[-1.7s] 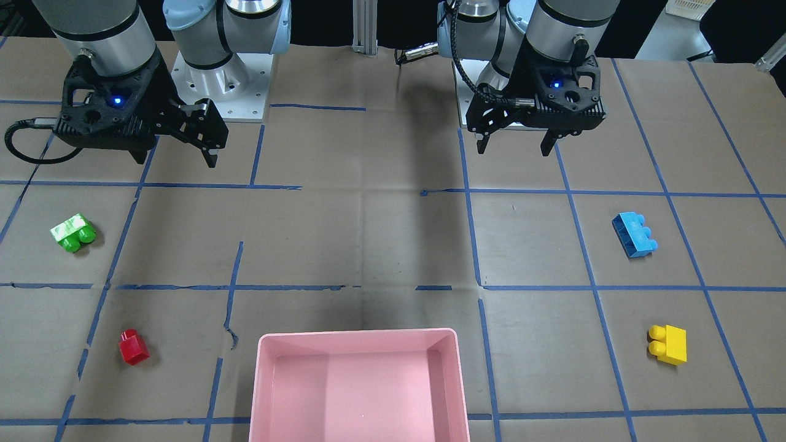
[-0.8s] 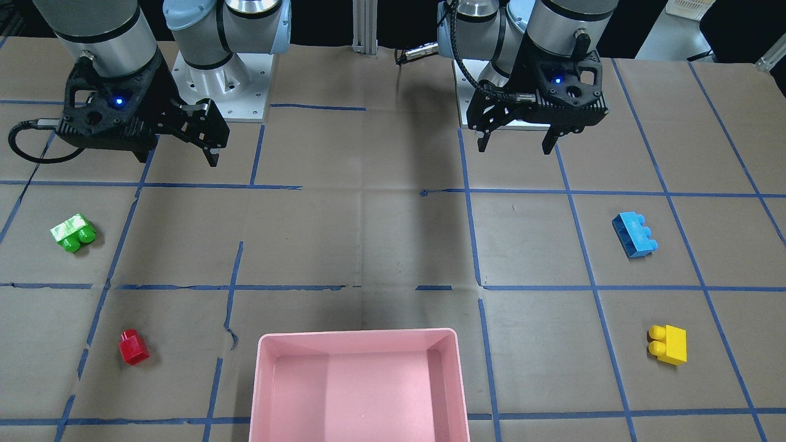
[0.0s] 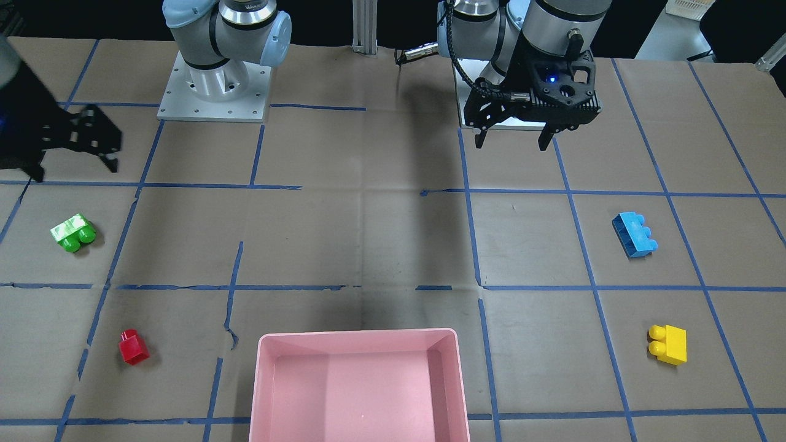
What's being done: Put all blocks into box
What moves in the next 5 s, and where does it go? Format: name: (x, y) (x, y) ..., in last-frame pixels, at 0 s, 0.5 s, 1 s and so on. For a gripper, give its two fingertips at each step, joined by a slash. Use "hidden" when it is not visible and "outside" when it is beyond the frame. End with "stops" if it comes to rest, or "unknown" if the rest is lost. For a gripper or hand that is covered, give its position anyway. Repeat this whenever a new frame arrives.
green block: (74, 233) (74, 233) (74, 233) (74, 233) (74, 233) (74, 233) (74, 233) (67, 235) (60, 237) (53, 239) (51, 248)
robot's left gripper: (537, 148)/(480, 146) (561, 147)/(506, 144) (632, 144)/(580, 145) (699, 186)/(652, 188) (716, 222)/(673, 225) (710, 238)/(670, 243) (688, 242)/(652, 247) (674, 244)/(639, 249) (665, 244)/(631, 249) (655, 241)/(621, 245) (648, 239)/(617, 243)
robot's right gripper: (118, 169)/(50, 178) (32, 156)/outside (38, 175)/outside (71, 208)/(22, 232) (88, 224)/(44, 247) (98, 230)/(57, 253) (104, 228)/(64, 251) (99, 233)/(69, 250) (92, 235)/(64, 251) (74, 238)/(44, 254) (38, 257)/(1, 271)

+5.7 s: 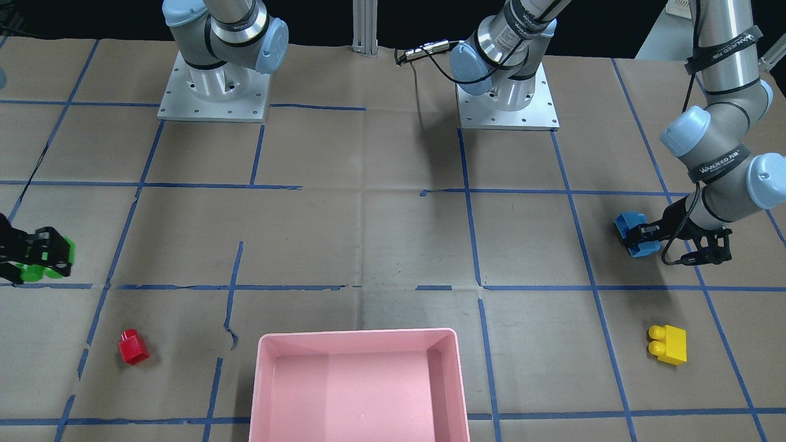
green block: (48, 260) (86, 264) (99, 265) (100, 265) (101, 265) (102, 266) (132, 287) (178, 317) (219, 348) (248, 379) (278, 411)
blue block: (637, 235) (654, 246) (607, 290) (527, 350) (458, 396) (408, 416) (391, 422) stops
robot's left gripper: (647, 241)/(625, 244) (670, 248)/(646, 253) (651, 288)/(624, 296) (569, 341)/(541, 353) (476, 404)/(445, 423) (436, 409)/(401, 432) (450, 393)/(404, 421) (565, 349)/(518, 361) (661, 312)/(611, 308) (705, 317)/(656, 303) (697, 340)/(651, 321)
robot's right gripper: (67, 272)/(26, 280) (116, 277)/(76, 281) (121, 278)/(81, 282) (121, 278)/(81, 282) (121, 278)/(82, 282) (122, 280)/(83, 284) (123, 285)/(84, 289) (162, 321)/(120, 326) (277, 363)/(236, 366) (333, 399)/(294, 402) (338, 404)/(285, 408)

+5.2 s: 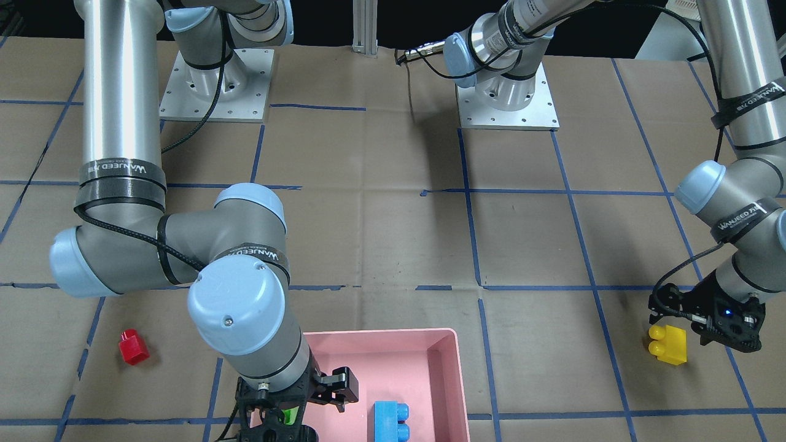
green block: (287, 421) (287, 431) (286, 437) stops
yellow block: (668, 344) (668, 344) (668, 344) (668, 345) (668, 346) (592, 364) (516, 382) (458, 395) (434, 399) (426, 400) (426, 400)
red block: (134, 347) (134, 347) (134, 347) (134, 347) (134, 347) (134, 347) (134, 347) (133, 348) (132, 351) (154, 358) (187, 367)
robot's left gripper: (694, 342)/(648, 322) (689, 344)/(644, 325) (688, 349)/(644, 330) (678, 347)/(647, 334) (682, 349)/(651, 338) (646, 361)/(615, 358) (551, 376)/(519, 383) (445, 386)/(414, 402) (425, 382)/(381, 406) (467, 374)/(417, 394) (564, 294)/(510, 300)
robot's right gripper: (333, 395)/(274, 399) (260, 353)/(197, 358) (148, 327)/(86, 347) (127, 320)/(72, 347) (150, 328)/(100, 356) (153, 324)/(108, 349) (150, 327)/(120, 343) (141, 335)/(122, 344) (139, 336)/(124, 344) (124, 345)/(108, 353) (99, 356)/(79, 362)

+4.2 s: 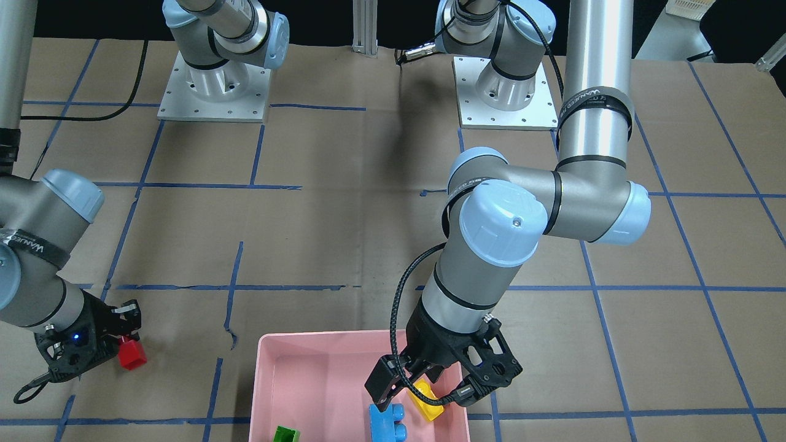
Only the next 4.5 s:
red block: (131, 352) (165, 361) (198, 370) (231, 379) (265, 386) (299, 393) (322, 398) stops
robot's left gripper: (429, 379)/(381, 405) (498, 359)/(447, 374) (588, 259)/(533, 261) (598, 174)/(541, 170) (603, 144)/(546, 144) (593, 147)/(537, 146) (592, 153)/(535, 150) (595, 158)/(537, 153) stops
robot's right gripper: (138, 337)/(123, 345) (111, 350)/(94, 358) (114, 356)/(94, 361) (247, 360)/(227, 360) (327, 378)/(309, 377) (341, 382)/(293, 379) (308, 349)/(247, 343) (238, 265)/(173, 261) (227, 181)/(166, 178) (221, 160)/(161, 157)

